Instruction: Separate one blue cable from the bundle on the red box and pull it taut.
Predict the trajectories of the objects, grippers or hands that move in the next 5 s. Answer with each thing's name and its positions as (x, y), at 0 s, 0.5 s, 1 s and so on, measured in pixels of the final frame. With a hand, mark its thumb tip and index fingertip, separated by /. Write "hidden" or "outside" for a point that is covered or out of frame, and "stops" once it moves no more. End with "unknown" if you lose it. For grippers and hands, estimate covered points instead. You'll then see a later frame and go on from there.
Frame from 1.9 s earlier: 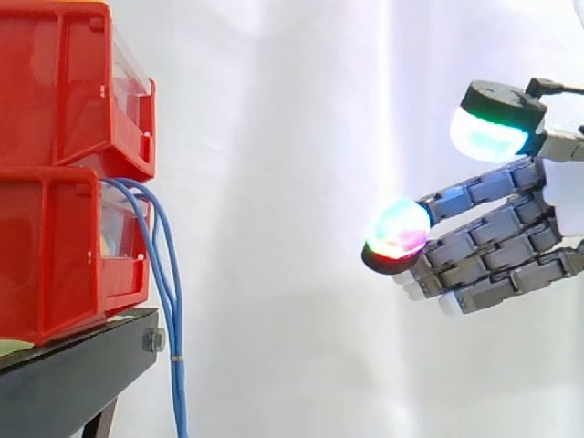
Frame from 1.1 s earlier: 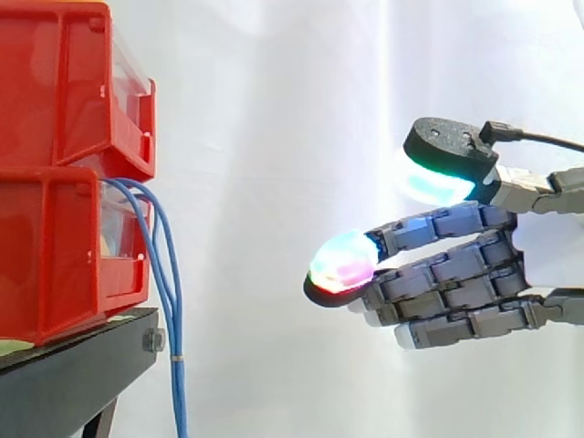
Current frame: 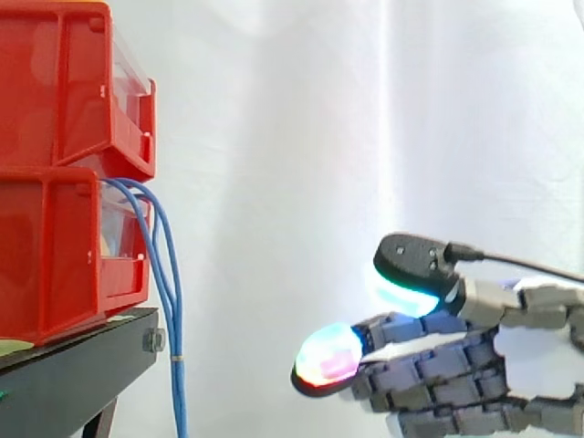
bundle of blue cables: (172, 285) (172, 285) (172, 285) (173, 285) (197, 283) (205, 286) (214, 290) (224, 283) (245, 272) (269, 246) (295, 247)
five-fingered robot hand: (381, 296)/(318, 347) (265, 408)/(208, 436) (222, 352)/(114, 414) (214, 355)/(128, 402) (222, 311)/(182, 341) (241, 327)/(204, 358) (261, 342)/(226, 375) (271, 327)/(238, 358) (267, 292)/(247, 306) (290, 246)/(266, 267) (300, 236)/(288, 265)

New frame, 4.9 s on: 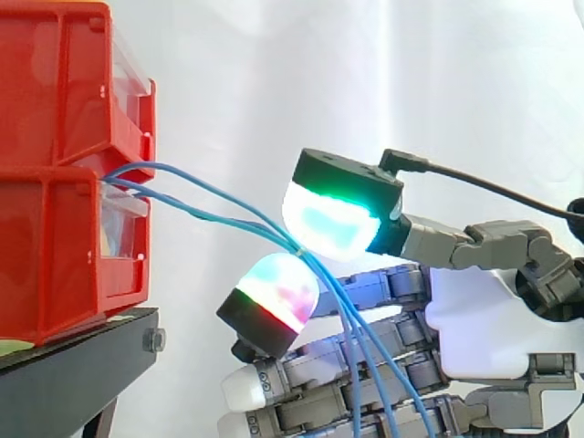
bundle of blue cables: (295, 247) (295, 243) (302, 239) (314, 228) (319, 222) (320, 221) (322, 220) (323, 220) (329, 212) (335, 199) (330, 194)
five-fingered robot hand: (297, 232)/(287, 266) (310, 253)/(291, 260) (309, 235)/(297, 256) (311, 209)/(303, 240) (319, 198)/(308, 232) (323, 193)/(312, 234) (321, 211)/(316, 233) (325, 218)/(317, 232) (320, 177)/(322, 225) (324, 181)/(322, 206) (330, 186)/(316, 201)

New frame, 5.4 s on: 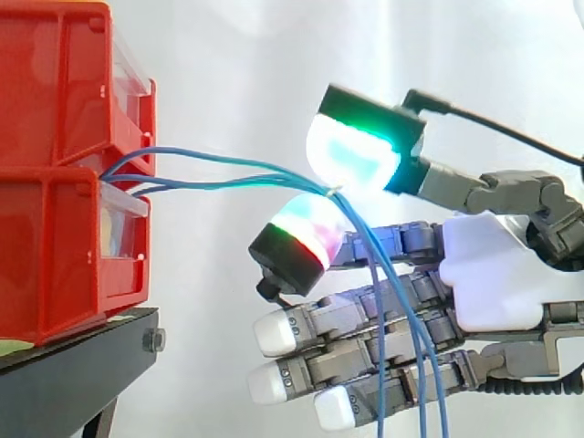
bundle of blue cables: (330, 193) (326, 202) (318, 198) (319, 198) (323, 209) (322, 209) (320, 208) (318, 216) (318, 211) (316, 213) (315, 216)
five-fingered robot hand: (321, 166)/(318, 204) (319, 183)/(314, 210) (335, 244)/(301, 206) (321, 170)/(307, 210) (322, 197)/(309, 214) (323, 185)/(310, 218) (323, 173)/(311, 222) (324, 206)/(309, 225) (327, 205)/(309, 221) (321, 204)/(309, 226) (322, 210)/(308, 226)

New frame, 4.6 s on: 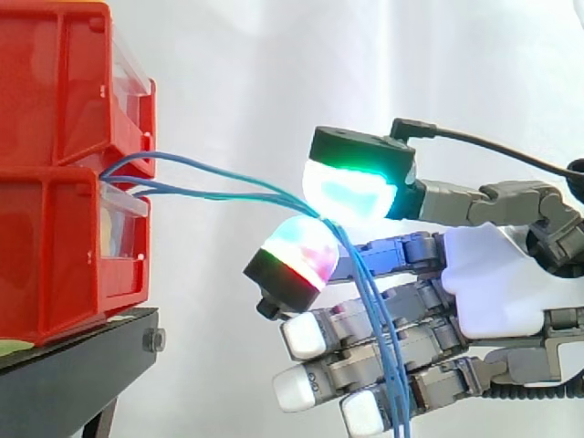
five-fingered robot hand: (319, 204)/(309, 227) (322, 211)/(308, 225) (318, 201)/(308, 221) (314, 196)/(307, 217) (317, 198)/(306, 218) (318, 193)/(306, 218) (319, 189)/(307, 218) (319, 187)/(307, 218) (317, 195)/(306, 218) (324, 211)/(304, 218) (328, 212)/(306, 220)

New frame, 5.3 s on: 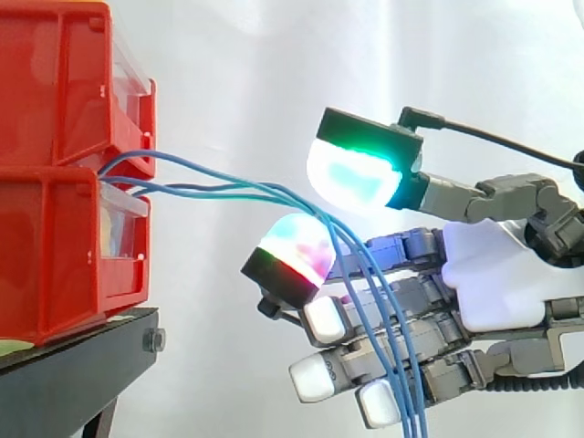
bundle of blue cables: (320, 215) (319, 220) (332, 219) (339, 216) (335, 214) (335, 215) (336, 215) (337, 213) (337, 212) stops
five-fingered robot hand: (321, 187)/(308, 224) (321, 206)/(313, 231) (352, 214)/(335, 226) (362, 211)/(349, 225) (362, 215)/(350, 226) (371, 225)/(350, 225) (367, 223)/(349, 223) (354, 211)/(346, 223) (351, 201)/(349, 221) (351, 192)/(352, 219) (349, 191)/(354, 214)

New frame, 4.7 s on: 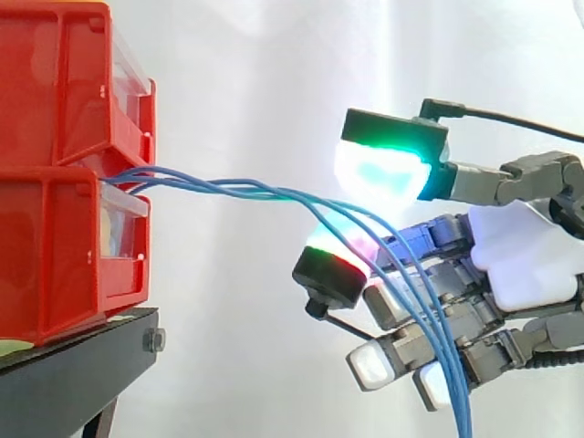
bundle of blue cables: (336, 210) (339, 205) (336, 216) (334, 209) (336, 206) (342, 209) (346, 220) (346, 230) (349, 201) (347, 215) (338, 232)
five-fingered robot hand: (350, 188)/(353, 218) (348, 193)/(355, 212) (353, 209)/(358, 224) (373, 192)/(372, 206) (393, 183)/(390, 198) (416, 188)/(413, 206) (434, 213)/(432, 228) (453, 233)/(450, 245) (472, 166)/(465, 180) (488, 193)/(480, 206) (502, 231)/(491, 240)

